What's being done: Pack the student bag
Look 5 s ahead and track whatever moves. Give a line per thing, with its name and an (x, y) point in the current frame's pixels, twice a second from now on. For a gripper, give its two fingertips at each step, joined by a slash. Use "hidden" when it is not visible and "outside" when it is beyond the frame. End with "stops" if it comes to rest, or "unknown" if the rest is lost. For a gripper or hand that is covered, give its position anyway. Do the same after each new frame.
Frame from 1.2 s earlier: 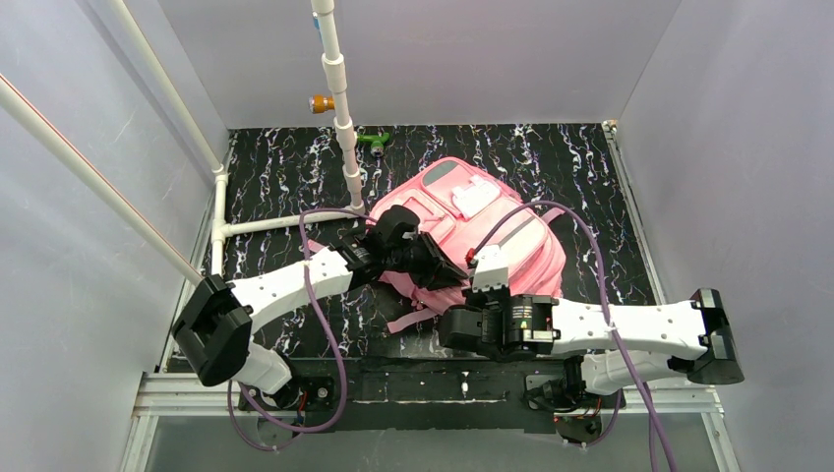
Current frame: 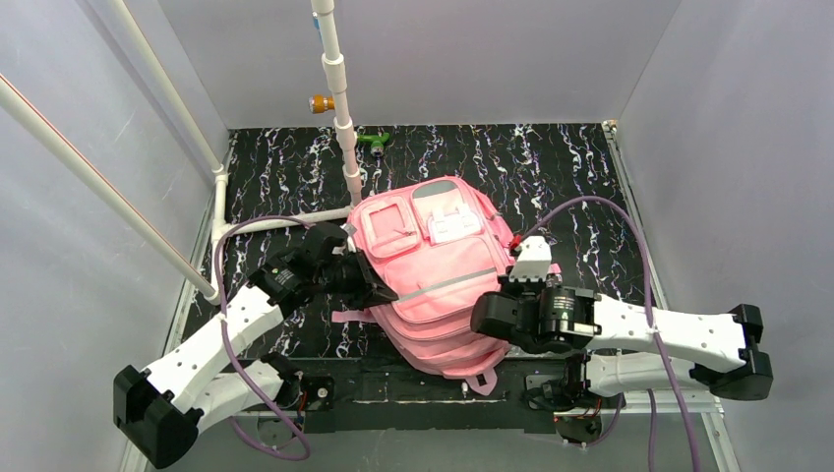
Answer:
pink backpack: (437, 274) (418, 268) (417, 267) (416, 267) (413, 267) (406, 274) (396, 283) (392, 285) (390, 282) (394, 279) (431, 270)
robot's left gripper: (391, 298)/(394, 296) (374, 296)/(377, 295) (369, 294)/(384, 297) (443, 279)/(459, 307) (461, 273)/(466, 286) (444, 289)/(445, 292) (418, 297)/(420, 300) (416, 299)/(418, 302) (405, 287)/(421, 313) (306, 254)/(352, 251) (322, 286)/(355, 265)
robot's right gripper: (512, 289)/(512, 289) (514, 254)/(514, 254) (510, 263)/(510, 263) (507, 268)/(525, 266) (511, 272)/(531, 270) (485, 279)/(505, 271) (447, 304)/(453, 290) (443, 291)/(443, 291) (447, 275)/(447, 275) (471, 278)/(499, 259) (470, 272)/(502, 253)

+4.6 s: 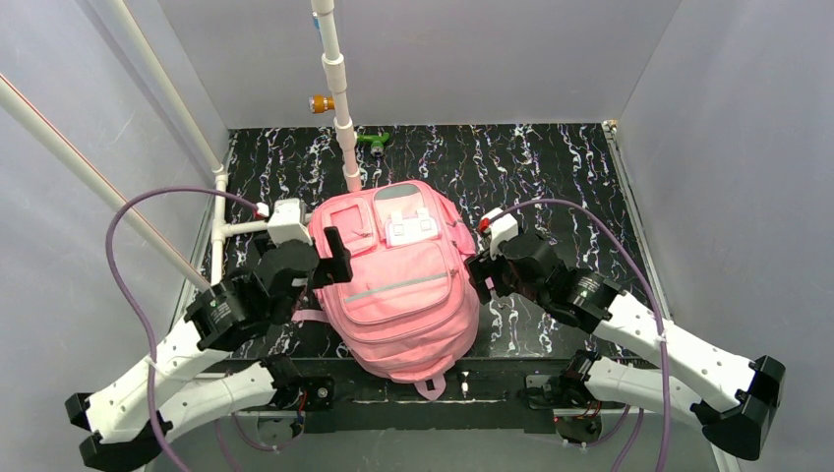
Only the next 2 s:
pink backpack: (395, 278) (443, 268) (533, 251) (567, 244) (567, 244)
robot's left gripper: (305, 255)/(351, 251) (324, 286)/(356, 265) (419, 254)/(449, 243) (507, 214)/(536, 207) (463, 192)/(499, 193)
robot's right gripper: (471, 278)/(499, 259) (470, 272)/(502, 252) (502, 247)/(542, 236) (524, 237)/(567, 235) (518, 221)/(561, 218)

